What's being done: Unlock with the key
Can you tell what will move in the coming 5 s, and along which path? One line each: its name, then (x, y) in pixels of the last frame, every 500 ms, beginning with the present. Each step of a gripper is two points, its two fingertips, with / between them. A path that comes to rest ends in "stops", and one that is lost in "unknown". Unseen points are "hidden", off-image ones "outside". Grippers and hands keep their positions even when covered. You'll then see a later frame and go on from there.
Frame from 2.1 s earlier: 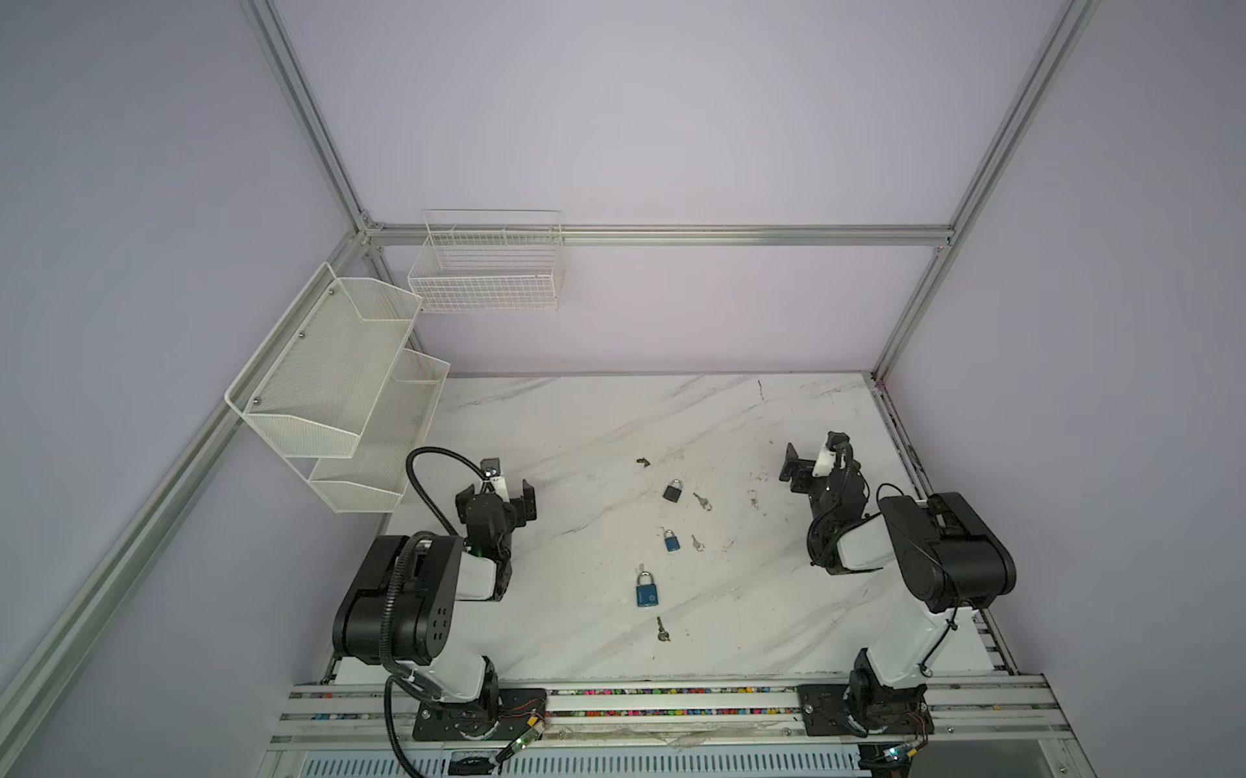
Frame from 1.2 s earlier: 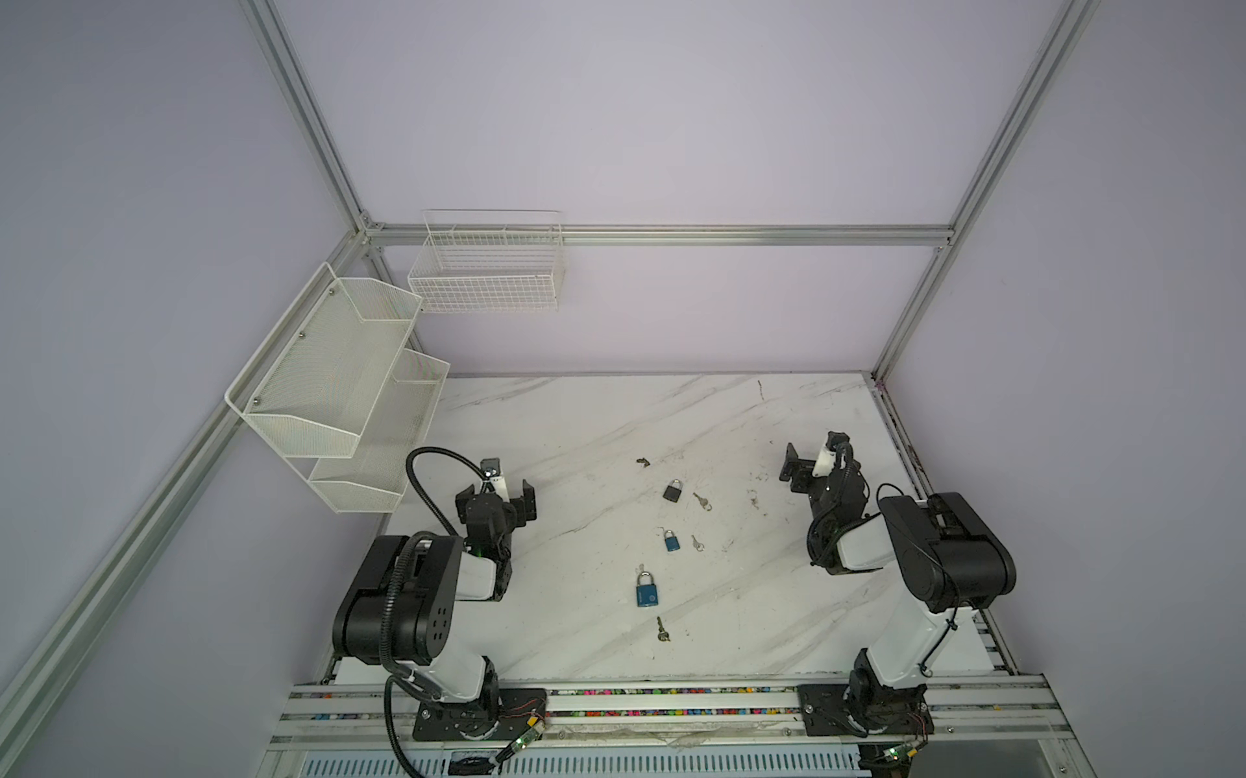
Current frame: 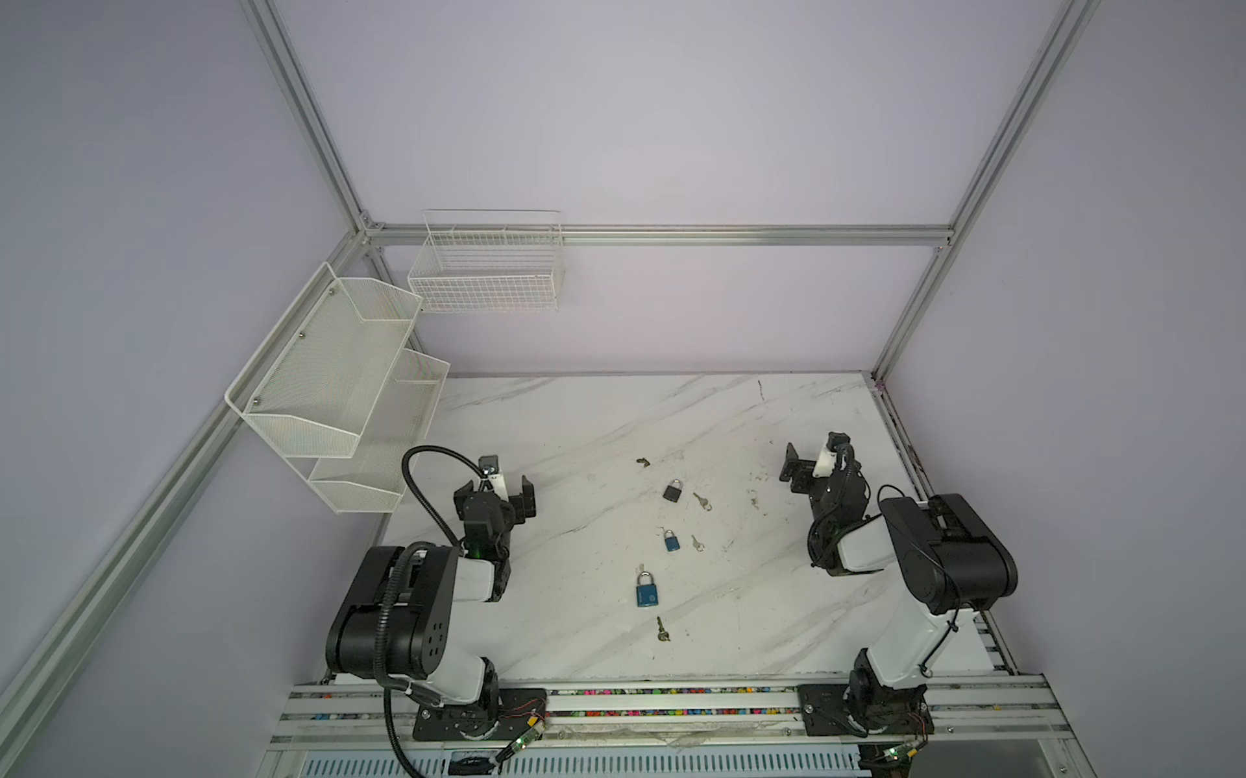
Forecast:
robot's left gripper: (475, 482)/(523, 479) (468, 470)/(519, 465) (467, 486)/(510, 464) (517, 501)/(554, 481) (566, 514)/(603, 500) (587, 517)/(625, 503) (596, 515)/(634, 501) stops
robot's right gripper: (789, 446)/(835, 449) (803, 425)/(850, 432) (797, 422)/(832, 445) (750, 441)/(789, 456) (695, 484)/(736, 483) (691, 501)/(720, 496) (688, 504)/(713, 499) (686, 510)/(706, 504) stops

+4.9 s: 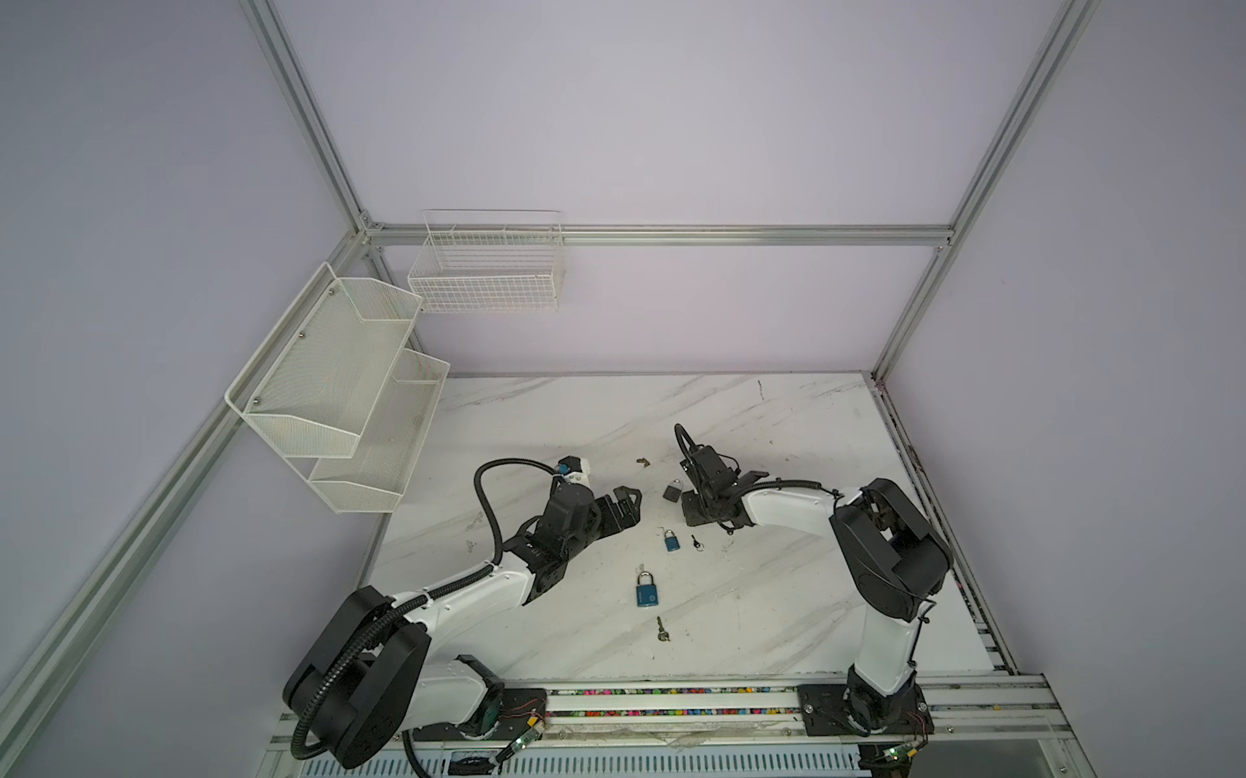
silver key: hidden hidden hidden hidden (677, 478) (676, 478) (676, 477) (674, 473) (685, 466) (692, 462) (693, 459)
robot's left gripper: (601, 508)/(639, 494) (603, 509)/(640, 494) (605, 505)/(642, 490) (639, 474)/(666, 465) (665, 471)/(680, 466) (670, 461)/(678, 459) (673, 459)/(674, 459) (674, 456)/(675, 456) (683, 449)/(683, 449) (695, 444)/(696, 444) (697, 445)/(697, 445)
robot's right gripper: (696, 506)/(701, 505) (696, 505)/(699, 504) (698, 503)/(701, 502) (686, 488)/(688, 487) (680, 483)/(682, 482) (678, 484)/(679, 483) (677, 481)/(679, 481) (676, 480)/(684, 478) (695, 466)/(706, 464) (692, 468)/(697, 465) (692, 466)/(694, 464)

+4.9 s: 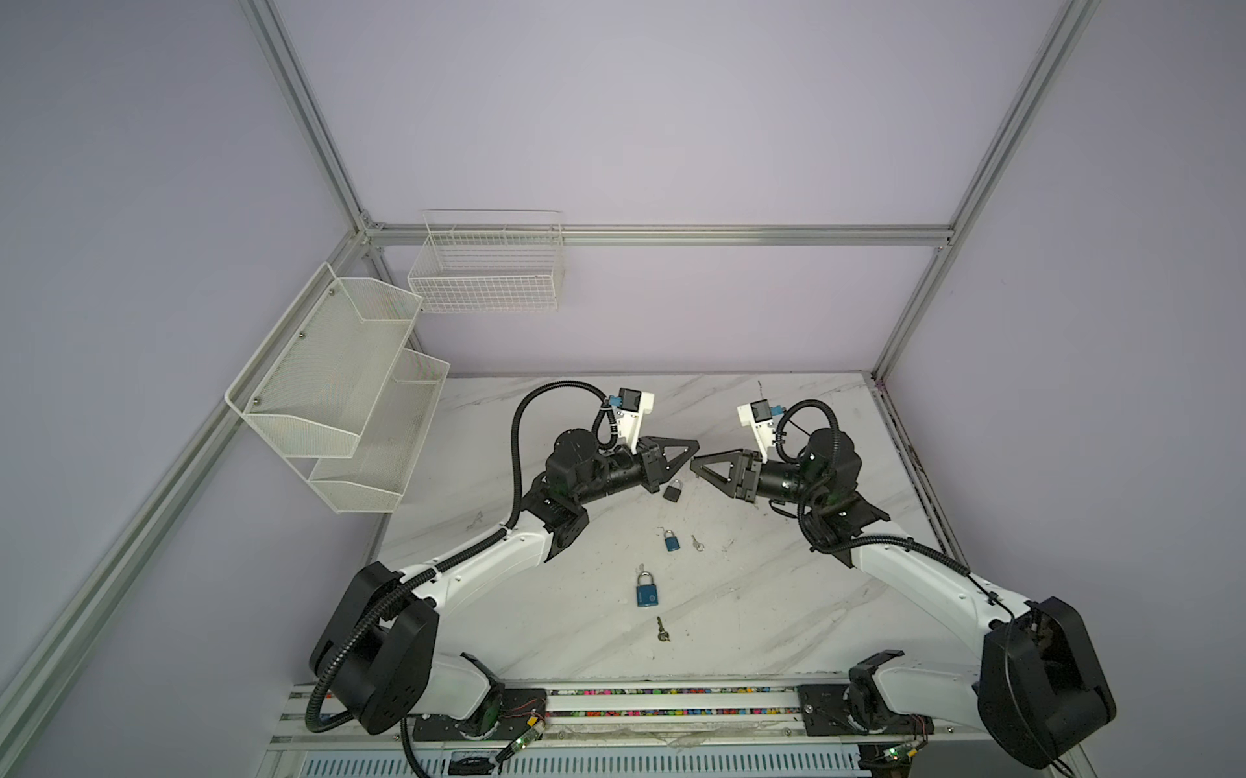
silver key: (693, 459) (693, 459) (693, 459) (700, 453) (709, 462) (715, 471) stops
robot's left gripper: (697, 445)/(697, 446) (697, 443)/(698, 443) (697, 443)/(697, 443) (678, 433)/(692, 438) (656, 457)/(679, 455) (659, 463)/(687, 465) (667, 482)/(690, 490) (659, 486)/(678, 493) (660, 490)/(677, 494) (663, 490)/(675, 493) (661, 469)/(674, 467)
robot's right gripper: (692, 466)/(694, 463) (692, 468)/(693, 466) (692, 467)/(692, 466) (697, 463)/(698, 463) (713, 468)/(714, 468) (716, 480)/(718, 481) (722, 482)/(724, 482) (720, 477)/(722, 477) (719, 478)/(721, 478) (720, 482)/(722, 482) (732, 475)/(734, 475)

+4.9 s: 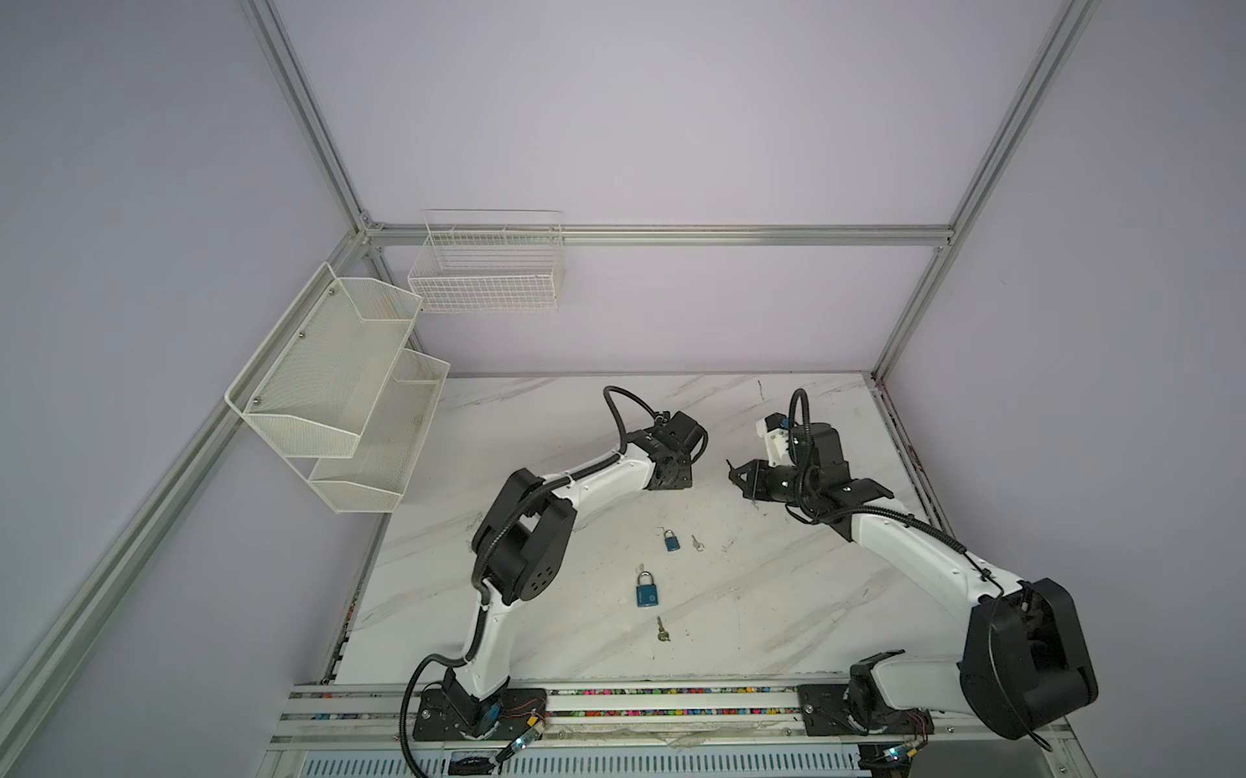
silver key: (730, 467) (683, 483) (648, 496) (635, 496) (633, 494) (634, 494) (632, 494) (631, 494) (629, 496) stops
robot's left gripper: (663, 476)/(676, 476) (638, 466)/(650, 459) (626, 474)/(637, 466) (622, 473)/(633, 465) (619, 473)/(630, 466) stops
robot's right gripper: (731, 475)/(733, 475) (689, 495)/(691, 494) (643, 506)/(645, 506) (634, 499)/(636, 499) (631, 499)/(633, 499) (634, 495)/(636, 495) (631, 496)/(634, 497) (631, 496)/(633, 496) (625, 492)/(627, 492) stops

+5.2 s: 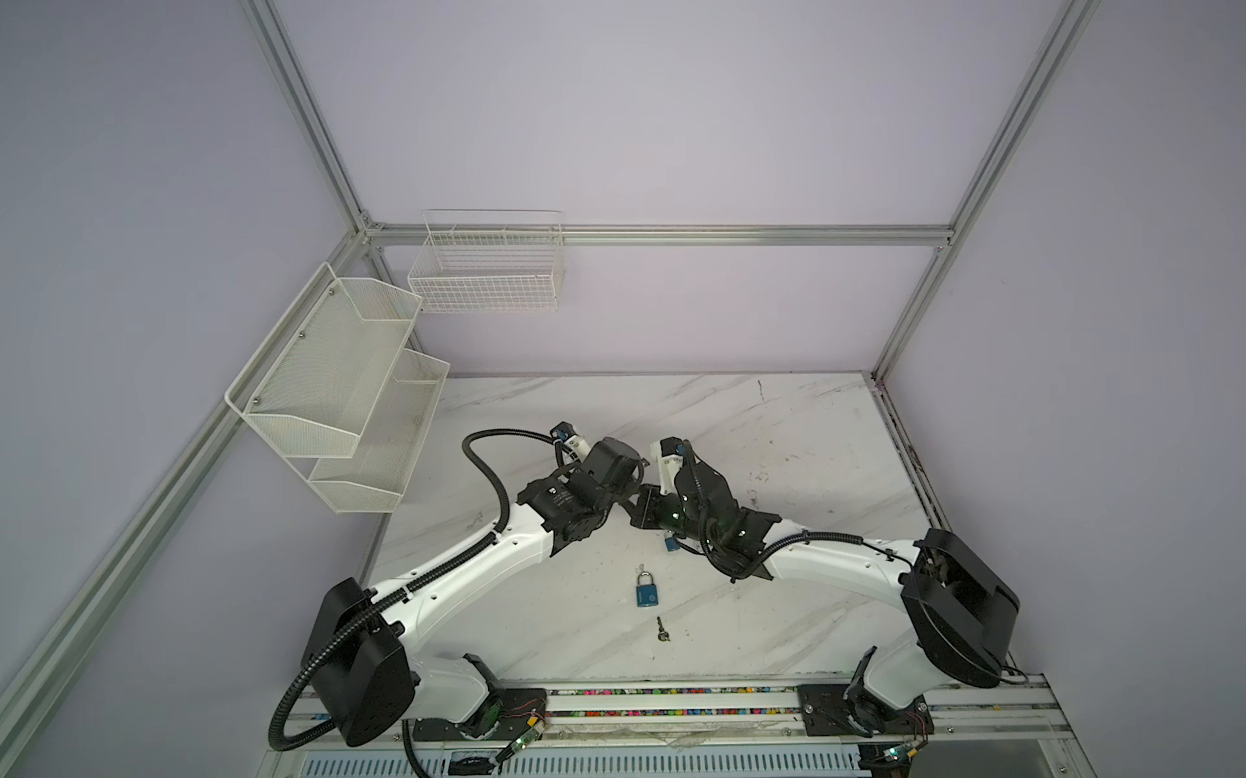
robot's left gripper: (607, 477)/(619, 469) (610, 478)/(622, 471) (611, 478)/(624, 470) (609, 477)/(621, 470) (606, 476)/(617, 467) (602, 476)/(614, 468) (605, 475)/(617, 467) (598, 478)/(610, 470) (600, 472)/(612, 464) (597, 480)/(608, 472) (588, 494)/(600, 485)

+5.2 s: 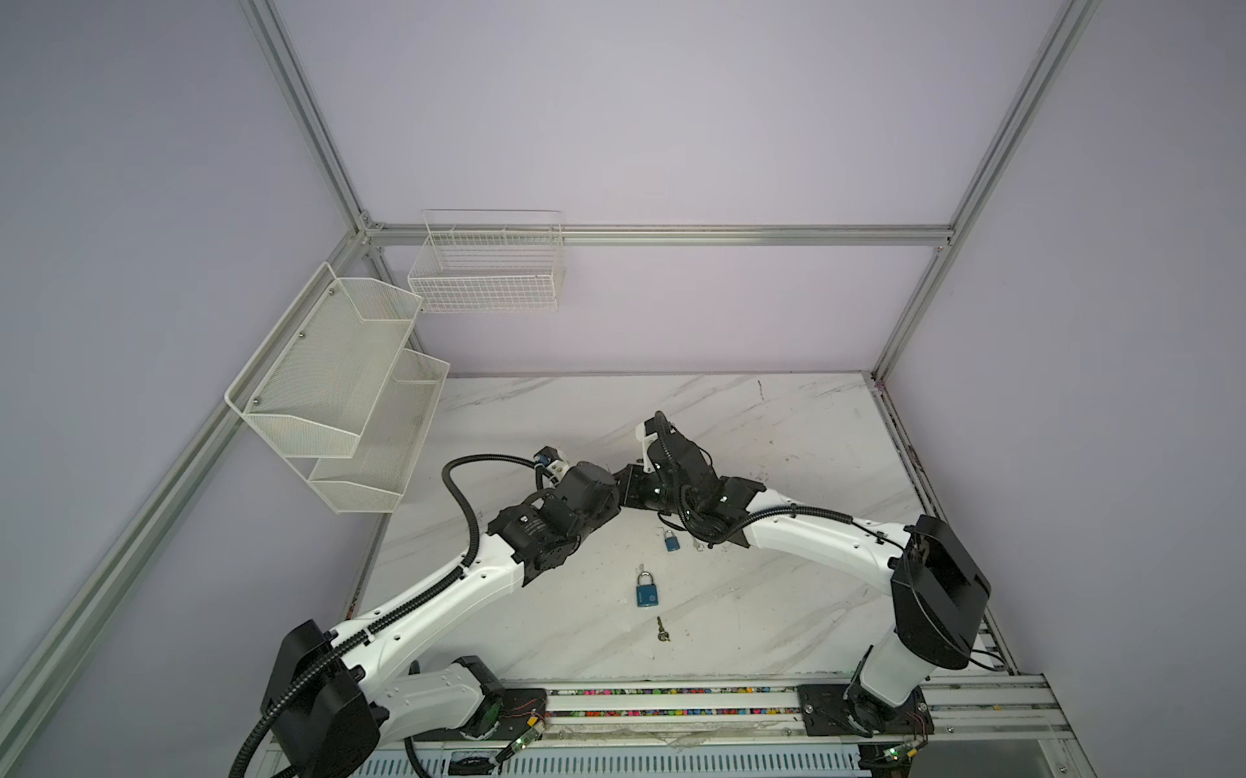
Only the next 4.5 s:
robot's right gripper: (607, 481)/(609, 482) (605, 506)/(607, 506) (598, 504)/(600, 504) stops

